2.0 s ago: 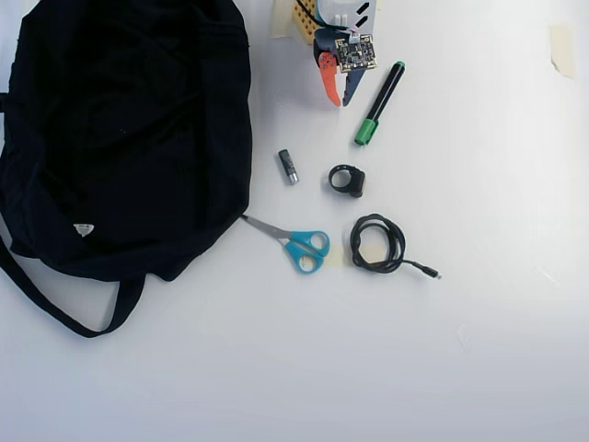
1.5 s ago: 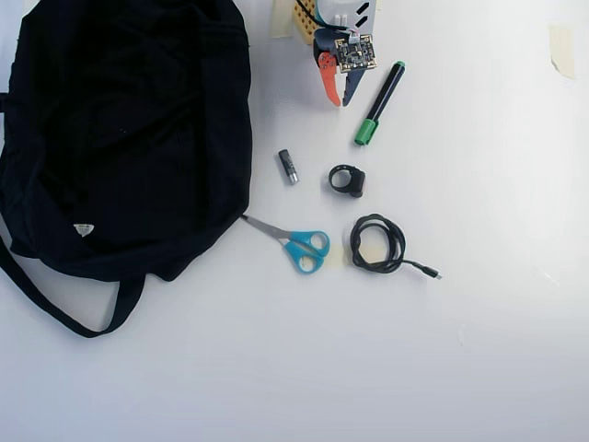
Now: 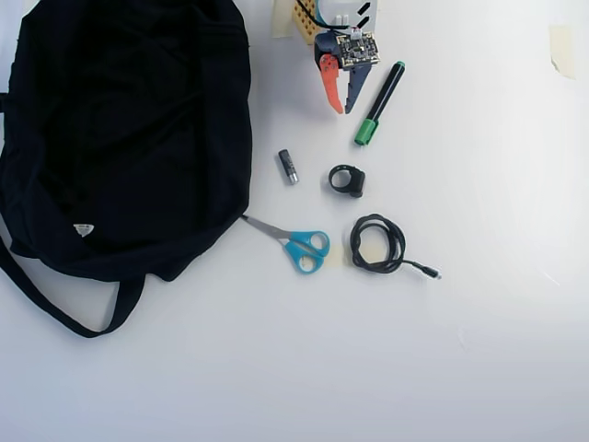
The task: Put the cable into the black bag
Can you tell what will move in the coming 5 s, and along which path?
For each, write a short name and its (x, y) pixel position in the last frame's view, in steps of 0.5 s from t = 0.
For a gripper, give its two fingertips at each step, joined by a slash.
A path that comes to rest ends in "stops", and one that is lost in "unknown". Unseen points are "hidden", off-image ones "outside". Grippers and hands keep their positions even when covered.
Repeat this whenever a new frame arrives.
gripper: (349, 118)/(348, 118) (373, 150)/(372, 150) (387, 209)/(387, 209) (376, 259)/(376, 259) (378, 258)/(378, 258) (374, 260)/(374, 260) (367, 204)/(367, 204) (363, 175)/(363, 175) (367, 173)/(367, 173) (368, 179)/(368, 179) (373, 207)/(368, 215)

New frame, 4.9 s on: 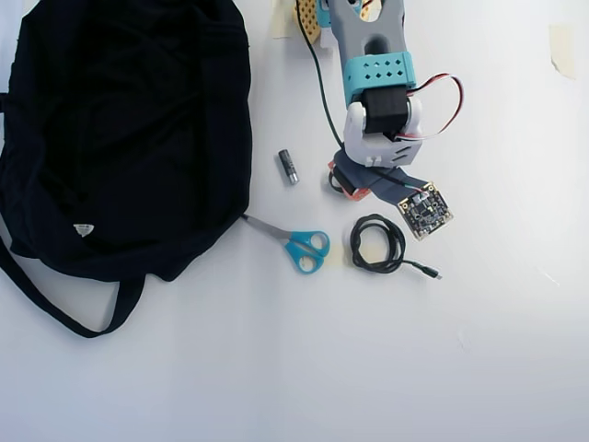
coiled black cable: (383, 247) (383, 247) (383, 247) (383, 247) (383, 247) (383, 247) (383, 247) (382, 246) (382, 244) (377, 230) (381, 239)
gripper: (370, 203)/(369, 204) (385, 222)/(381, 230) (384, 230)/(372, 253) (385, 232)/(373, 256) (409, 222)/(397, 247) (416, 207)/(406, 232) (407, 211)/(399, 236) (402, 210)/(395, 235) (401, 210)/(396, 228) (400, 210)/(399, 212) (412, 228)/(412, 228)

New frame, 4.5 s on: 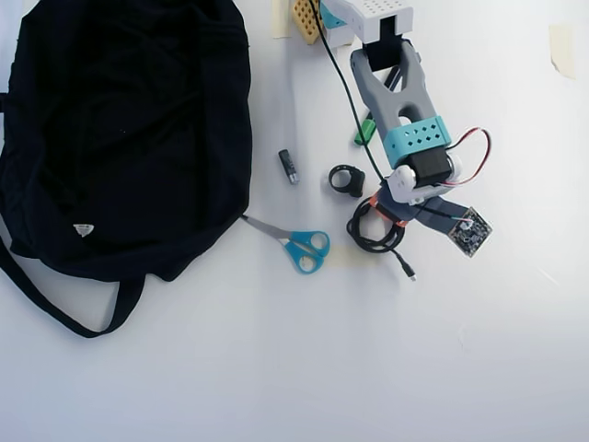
coiled black cable: (377, 230) (381, 239) (386, 247) (359, 250) (349, 221) (315, 178) (222, 139) (158, 101) (150, 97) (153, 101) (155, 103)
gripper: (400, 210)/(399, 212) (412, 228)/(412, 228) (426, 236)/(426, 236) (388, 245)/(388, 245) (381, 229)/(381, 229) (343, 178)/(342, 178) (254, 160)/(253, 160) (170, 118)/(169, 118) (152, 97)/(119, 80) (345, 169)/(345, 169) (376, 150)/(376, 150)

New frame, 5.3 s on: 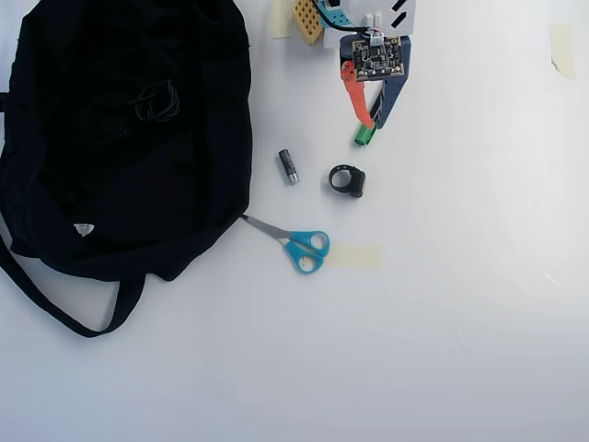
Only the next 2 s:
gripper: (386, 134)/(386, 135) (365, 111)/(365, 111) (347, 110)/(347, 110) stops

